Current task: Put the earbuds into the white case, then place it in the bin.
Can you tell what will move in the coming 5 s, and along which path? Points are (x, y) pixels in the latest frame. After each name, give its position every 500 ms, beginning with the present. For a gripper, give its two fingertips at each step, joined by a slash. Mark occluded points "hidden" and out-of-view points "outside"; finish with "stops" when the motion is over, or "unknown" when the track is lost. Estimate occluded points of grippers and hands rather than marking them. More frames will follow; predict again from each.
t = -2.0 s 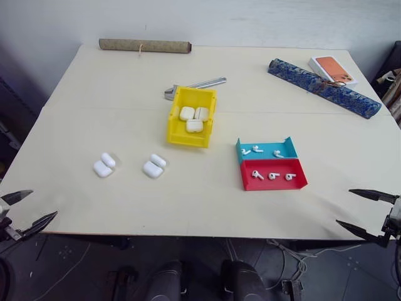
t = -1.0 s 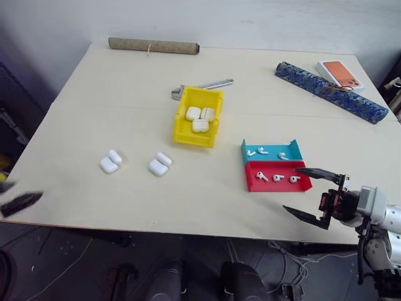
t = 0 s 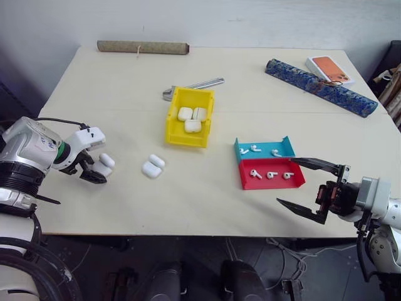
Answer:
white earbud case: (103, 166) (109, 162) (110, 162) (151, 157) (207, 197) (208, 191) (209, 196) stops
white earbud: (288, 176) (292, 177) (291, 176) (292, 177) (291, 176) (296, 179) (295, 178) (292, 177) (292, 177) (291, 177) (288, 177)
left gripper: (95, 163)/(107, 181) (100, 159)/(114, 177) (102, 160)/(116, 174) (145, 151)/(163, 175) (204, 182)/(218, 218) (205, 179)/(217, 210) (206, 184)/(219, 216) stops
right gripper: (289, 159)/(276, 199) (288, 152)/(273, 191) (285, 151)/(271, 191) (311, 164)/(294, 196) (333, 183)/(319, 210) (292, 171)/(292, 192) (287, 173)/(289, 182) (289, 172)/(291, 180) (288, 174)/(290, 182) (287, 174)/(289, 182) (281, 174)/(286, 181)

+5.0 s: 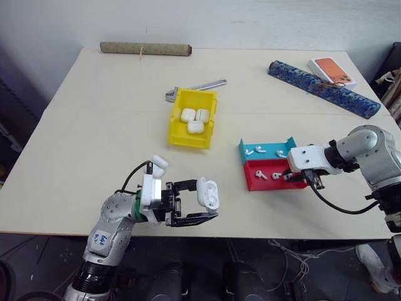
white earbud case: (209, 195) (211, 163) (215, 160) (218, 165) (212, 169) (196, 171) (192, 174) (195, 176) stops
white earbud: (288, 177) (268, 118) (235, 132) (229, 150) (218, 161) (200, 165) (195, 168) (198, 169) stops
left gripper: (206, 183)/(219, 214) (207, 156)/(225, 186) (211, 152)/(227, 184) (215, 156)/(231, 188) (209, 161)/(224, 192) (192, 165)/(208, 192) (188, 168)/(204, 194) (191, 169)/(207, 195) (194, 171)/(209, 196) stops
right gripper: (281, 174)/(286, 181) (268, 109)/(268, 120) (235, 122)/(236, 133) (229, 141)/(229, 153) (261, 152)/(257, 168) (330, 152)/(314, 176) (325, 144)/(310, 163) (282, 137)/(278, 147) (283, 147)/(280, 156) (284, 149)/(283, 156) (284, 150)/(284, 155)

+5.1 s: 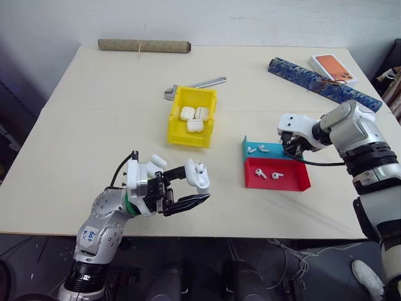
white earbud case: (198, 176) (202, 170) (213, 158) (214, 156) (212, 159) (211, 163) (211, 167) (216, 171) (214, 170) (197, 155) (172, 120)
white earbud: (200, 169) (205, 162) (216, 149) (216, 148) (214, 152) (213, 156) (211, 159) hidden hidden hidden hidden
white earbud: hidden (270, 137) (242, 132) (225, 149) (221, 156) (217, 163) (214, 169) hidden hidden hidden hidden
teal tray: (273, 149) (272, 149) (273, 149) (274, 149) (274, 149) (273, 149) (273, 149) (275, 150) hidden (278, 151) (280, 152)
left gripper: (195, 170)/(210, 195) (198, 163)/(215, 189) (209, 151)/(226, 177) (210, 150)/(226, 175) (209, 153)/(223, 178) (207, 156)/(220, 180) (208, 159)/(218, 183) (212, 163)/(220, 186) (210, 163)/(218, 185) (192, 148)/(202, 169) (167, 116)/(179, 133)
right gripper: (284, 150)/(284, 154) (270, 134)/(268, 140) (243, 124)/(240, 134) (225, 142)/(223, 150) (235, 140)/(234, 153) (244, 138)/(245, 155) (241, 141)/(242, 158) (208, 158)/(209, 162) (217, 161)/(218, 163) (264, 151)/(255, 162) (322, 143)/(297, 169)

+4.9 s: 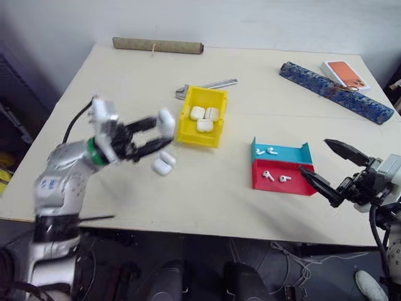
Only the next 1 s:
white earbud case: (166, 124) (197, 102) (180, 133)
red tray: (284, 177) (279, 175) (273, 172)
teal tray: (281, 152) (276, 150) (269, 148)
left gripper: (161, 120)/(174, 139) (190, 98)/(203, 113) (154, 118)/(167, 142)
right gripper: (324, 140)/(299, 166) (315, 157)/(289, 182) (323, 154)/(300, 183)

